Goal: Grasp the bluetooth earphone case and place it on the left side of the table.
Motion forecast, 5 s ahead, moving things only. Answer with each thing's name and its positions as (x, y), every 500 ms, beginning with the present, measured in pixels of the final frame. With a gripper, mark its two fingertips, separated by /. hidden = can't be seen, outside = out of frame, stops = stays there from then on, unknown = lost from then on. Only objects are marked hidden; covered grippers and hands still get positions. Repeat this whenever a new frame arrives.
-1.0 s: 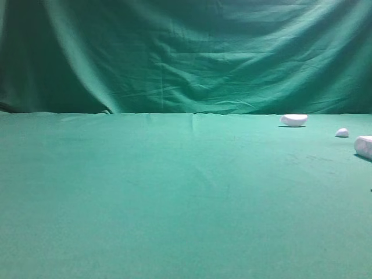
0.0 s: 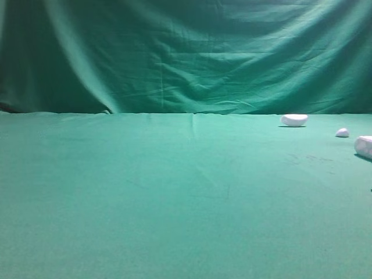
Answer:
white earphone case: (365, 147) (365, 147) (365, 147) (365, 147) (365, 147) (365, 147) (368, 136) (236, 128) (79, 120) (22, 132) (19, 140)
black robot gripper: outside outside outside outside (360, 133)/(371, 133) (354, 155)/(371, 153) (356, 147)/(371, 146) (221, 138)/(247, 136) (59, 130)/(99, 128) (3, 131)/(61, 130) outside

